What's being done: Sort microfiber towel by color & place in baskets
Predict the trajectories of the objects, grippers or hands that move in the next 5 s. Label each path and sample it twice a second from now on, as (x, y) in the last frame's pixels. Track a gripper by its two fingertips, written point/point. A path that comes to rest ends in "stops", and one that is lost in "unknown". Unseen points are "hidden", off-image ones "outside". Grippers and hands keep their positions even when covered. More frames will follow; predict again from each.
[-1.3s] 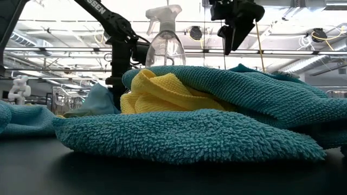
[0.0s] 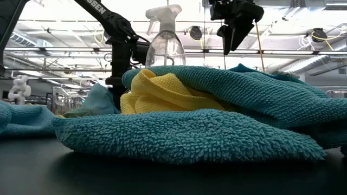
robot's left gripper: (121, 107)/(119, 109) (122, 107)/(120, 109) (130, 105)/(128, 108) (137, 105)/(137, 106) (145, 76)/(145, 72) (137, 33)/(131, 23) (125, 32)/(117, 19) (121, 30)/(110, 16) (122, 32)/(112, 20) stops
robot's right gripper: (232, 51)/(226, 55) (232, 55)/(227, 58) (234, 58)/(233, 60) (234, 73)/(233, 75) (237, 81)/(237, 83) (248, 104)/(248, 105) (250, 115)/(251, 116) (253, 131)/(253, 131) (252, 120)/(251, 120) (238, 76)/(238, 76) (257, 29)/(257, 29)

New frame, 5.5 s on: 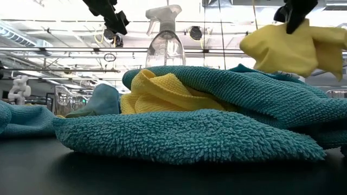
yellow towel: (296, 50) (302, 84) (309, 119) (312, 133) stops
robot's left gripper: (125, 34)/(116, 22) (120, 44)/(110, 33) (120, 44)/(111, 33) (118, 44)/(108, 32) (101, 41)/(87, 27) (90, 43)/(73, 27) (70, 75)/(46, 59) (58, 78)/(24, 58) (26, 60)/outside outside outside
robot's right gripper: (287, 35)/(287, 35) (304, 76)/(304, 76) (286, 103)/(286, 103) (294, 116)/(291, 117) (291, 96)/(279, 100) (282, 70)/(270, 79) (273, 57)/(261, 67) (270, 49)/(256, 61) (269, 42)/(253, 55) (271, 43)/(254, 56) (282, 49)/(264, 62)

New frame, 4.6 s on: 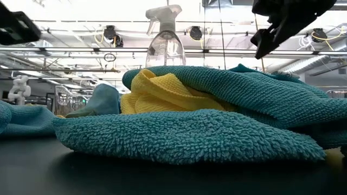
teal towel: (23, 120) (23, 117) (23, 114) (33, 93) (45, 70) (40, 79) (39, 81) (40, 86) (39, 85) (76, 48) (100, 36)
yellow towel with tag: hidden hidden hidden hidden (7, 38) (10, 84) (13, 82) hidden hidden (14, 88) (14, 88)
light blue towel: (2, 116) (3, 116) (3, 116) (10, 118) (21, 119) (24, 115) (24, 116) (23, 123) stops
robot's left gripper: outside outside outside outside outside outside outside (21, 55)/outside (12, 86)/outside (54, 0)/(54, 0) outside
robot's right gripper: (274, 45)/(257, 58) (282, 49)/(264, 62) (282, 49)/(263, 61) (280, 49)/(261, 61) (280, 49)/(261, 60) (280, 49)/(260, 60) (279, 49)/(260, 60) (276, 47)/(257, 58) (274, 45)/(255, 56) (272, 44)/(252, 55) (272, 45)/(252, 55)

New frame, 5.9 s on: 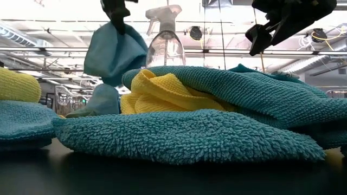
teal towel: (115, 55) (107, 84) (102, 98) (98, 105) stops
robot's left gripper: (123, 33)/(123, 33) (119, 67)/(119, 68) (112, 96)/(112, 96) (100, 116)/(100, 116) (99, 115)/(100, 116) (104, 85)/(108, 84) (109, 47)/(110, 40) (95, 21)/(89, 2) (50, 23)/outside outside outside
robot's right gripper: (271, 44)/(251, 54) (270, 44)/(251, 54) (269, 42)/(249, 52) (267, 41)/(248, 51) (267, 41)/(249, 52) (267, 41)/(249, 52) (266, 40)/(248, 52) (265, 36)/(247, 49) (263, 34)/(245, 47) stops

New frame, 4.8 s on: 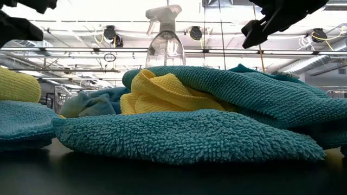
yellow towel with tag: (14, 88) (14, 88) (15, 83) (28, 49) (52, 24) (117, 30) (153, 18) (178, 16) (185, 16) (211, 11) (235, 15)
light blue towel: (23, 125) (23, 125) (23, 125) (24, 124) (25, 123) (26, 117) stops
robot's left gripper: outside outside outside (19, 1)/(18, 1) outside outside outside outside outside outside outside
robot's right gripper: (263, 34)/(244, 47) (263, 35)/(244, 47) (261, 33)/(243, 46) (264, 21)/(242, 36) outside outside outside outside outside outside outside

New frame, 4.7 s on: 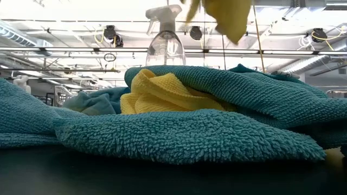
yellow towel with tag: (223, 8) (243, 19) (289, 48) (305, 56) (314, 59) (323, 62) (323, 85) (323, 101) (321, 103) (315, 93) (306, 75)
robot's right gripper: outside outside (276, 21)/(276, 21) (285, 24)/(285, 24) (313, 21)/(313, 21) (299, 54)/(299, 54) (291, 94)/(291, 94) (289, 123)/(289, 123) (289, 128)/(286, 127) (284, 104)/(272, 105) (272, 66)/(259, 70)

